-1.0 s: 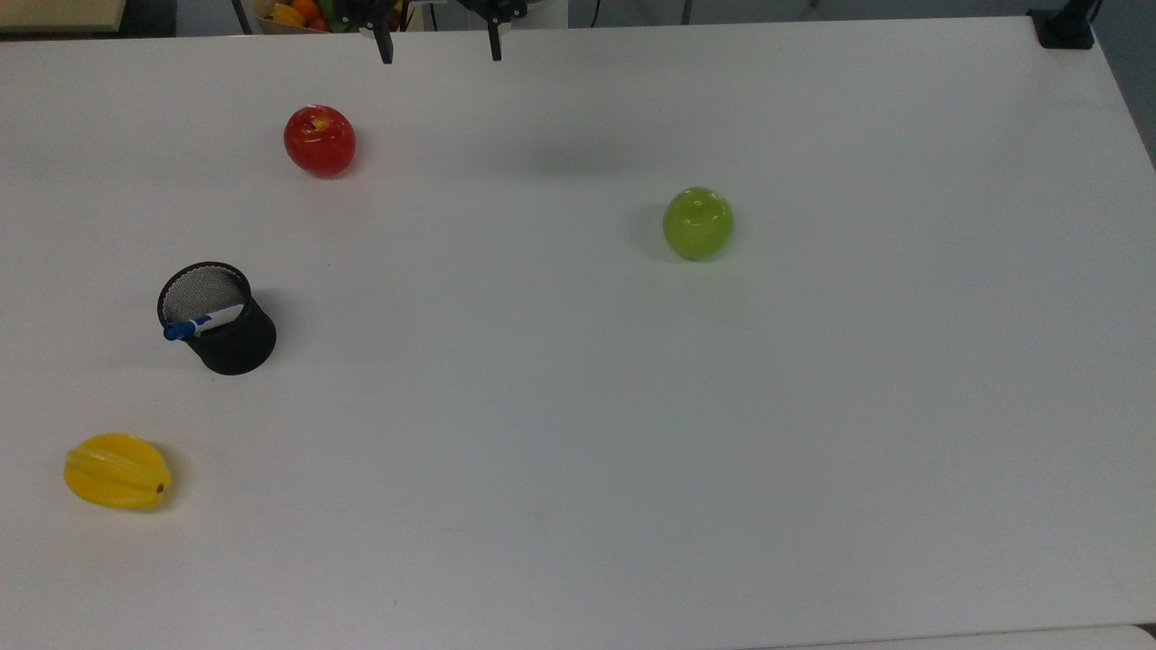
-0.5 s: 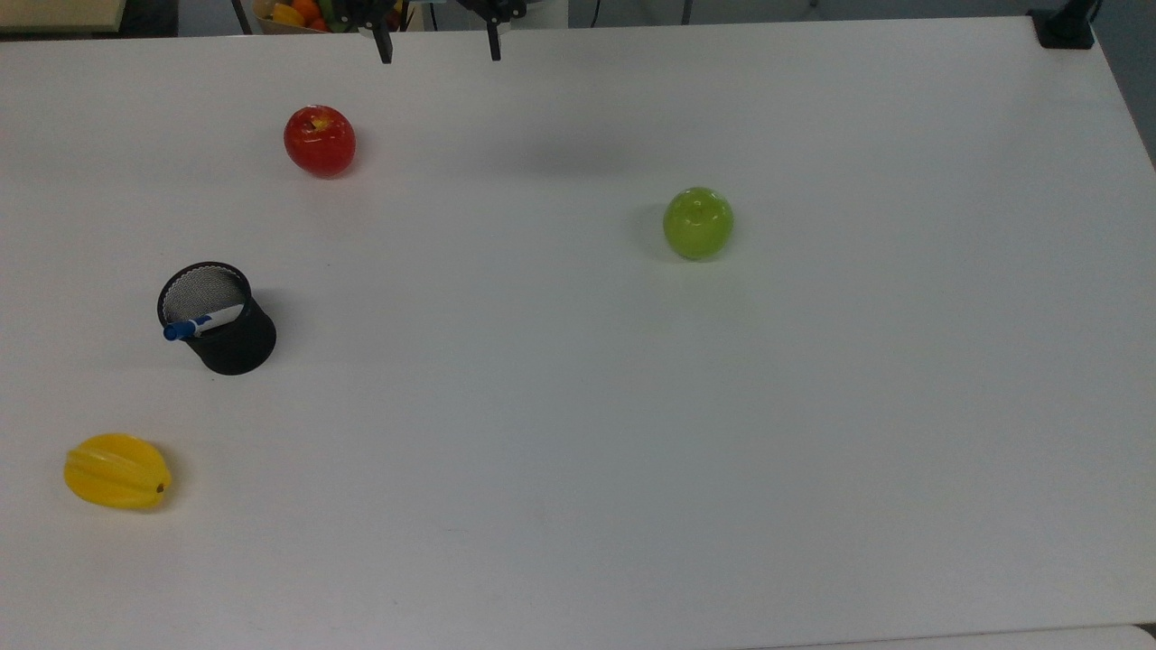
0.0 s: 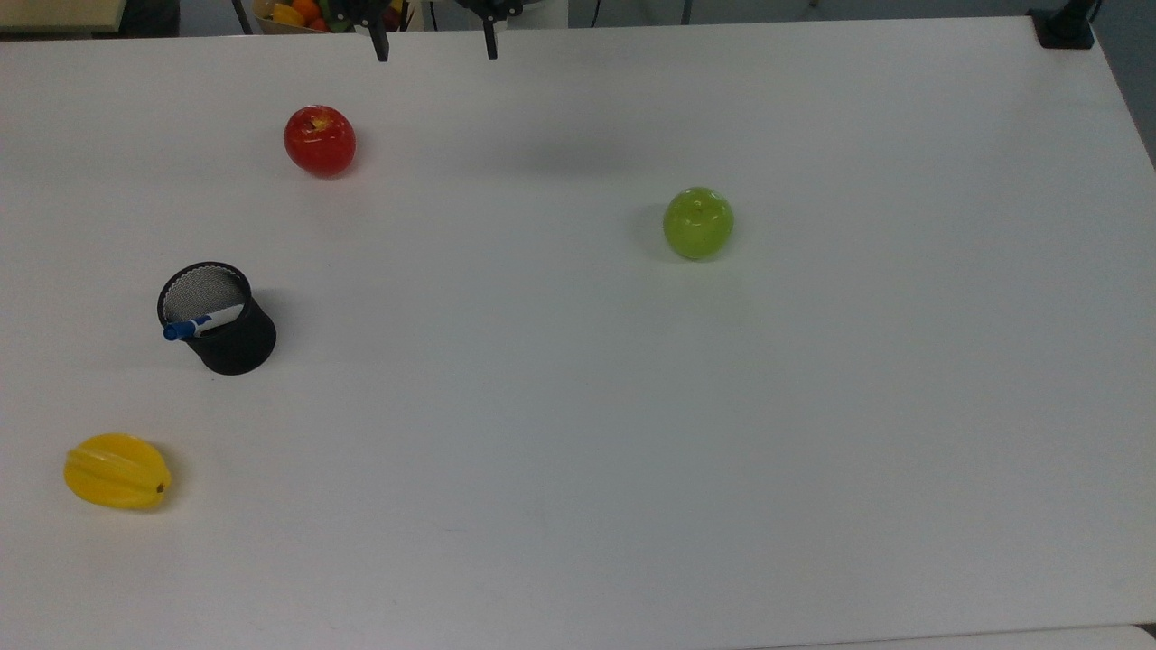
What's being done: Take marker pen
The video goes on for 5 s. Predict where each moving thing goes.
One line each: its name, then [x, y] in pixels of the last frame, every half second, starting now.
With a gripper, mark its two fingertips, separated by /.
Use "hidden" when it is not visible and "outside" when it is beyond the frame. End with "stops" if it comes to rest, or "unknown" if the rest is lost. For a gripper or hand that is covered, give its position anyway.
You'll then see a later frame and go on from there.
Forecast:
blue and white marker pen: [206, 321] [206, 321] [206, 321] [206, 321] [206, 321] [206, 321] [206, 321] [192, 320] [179, 316] [129, 277] [171, 235]
gripper: [387, 58]/[487, 55] [329, 66]/[433, 71] [200, 93]/[306, 113] [131, 172]/[216, 201] [125, 237]/[188, 261] [140, 287]/[199, 310] [149, 312]/[206, 335] [150, 330]/[177, 342] [149, 333]/[163, 339] [79, 279]/[96, 287] [104, 234]/[121, 241]

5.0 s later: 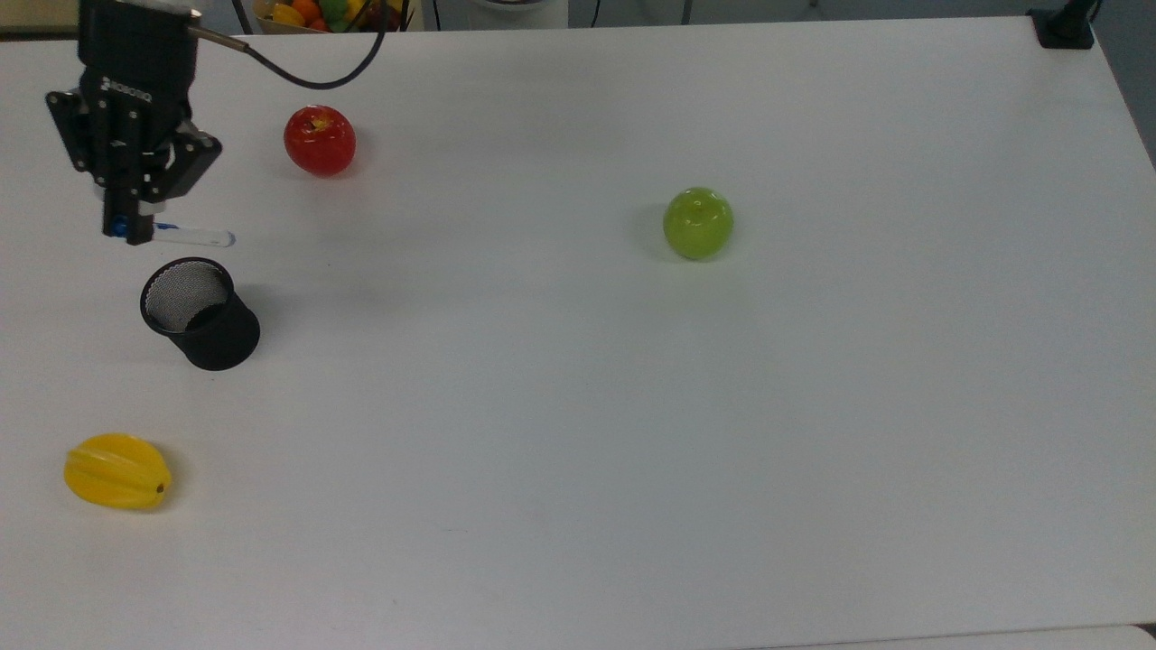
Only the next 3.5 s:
blue and white marker pen: [173, 233] [352, 245] [493, 257] [544, 272] [554, 298] [559, 305] stops
gripper: [115, 235]/[132, 242] [312, 264]/[329, 268] [469, 298]/[485, 300] [537, 323]/[552, 323] [540, 340]/[562, 340] [512, 335]/[592, 334] [482, 229]/[570, 231] [424, 66]/[518, 73]

